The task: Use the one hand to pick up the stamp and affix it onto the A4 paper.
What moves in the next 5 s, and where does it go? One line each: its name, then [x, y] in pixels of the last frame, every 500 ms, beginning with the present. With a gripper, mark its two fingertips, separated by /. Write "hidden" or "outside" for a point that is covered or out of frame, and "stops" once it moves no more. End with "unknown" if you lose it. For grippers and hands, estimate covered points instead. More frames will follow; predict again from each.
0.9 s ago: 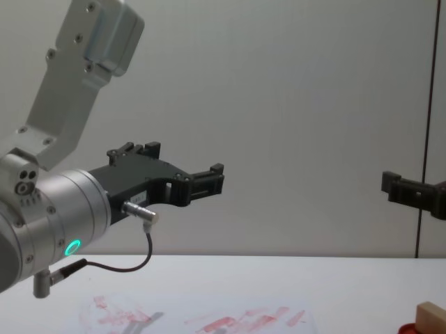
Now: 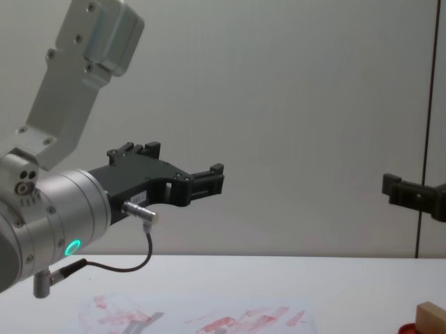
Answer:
wooden block stamp: [433, 321] [433, 321] [433, 321] [433, 321] [433, 321] [433, 321] [414, 301] [386, 294] [347, 305] [307, 316] [289, 323]
robot's right gripper: [370, 195]/[429, 182] [378, 233]/[433, 218] [384, 284]/[435, 268] [390, 318]/[439, 301] [399, 330]/[436, 317] [419, 330]/[434, 325] [414, 314]/[424, 310] [359, 286]/[368, 281] [307, 300]/[316, 294] [282, 326]/[292, 319] outside/[280, 333]

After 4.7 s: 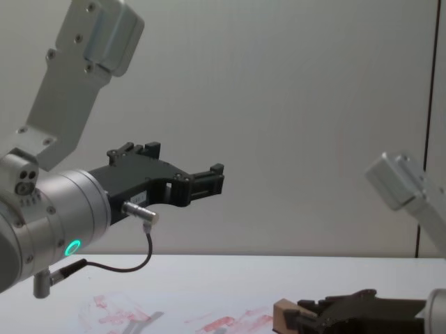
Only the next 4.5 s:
wooden block stamp: [291, 321] [288, 324] [285, 327] [292, 319] [336, 263] [384, 267] [403, 284] [414, 302] [418, 310] [423, 317]
robot's right gripper: [276, 333]/[285, 325] outside outside outside/[278, 328] [317, 270]/[328, 263] [369, 269]/[379, 263] [390, 293]/[400, 287] [396, 309]/[406, 303] [401, 313]/[411, 307] [406, 327]/[416, 321]

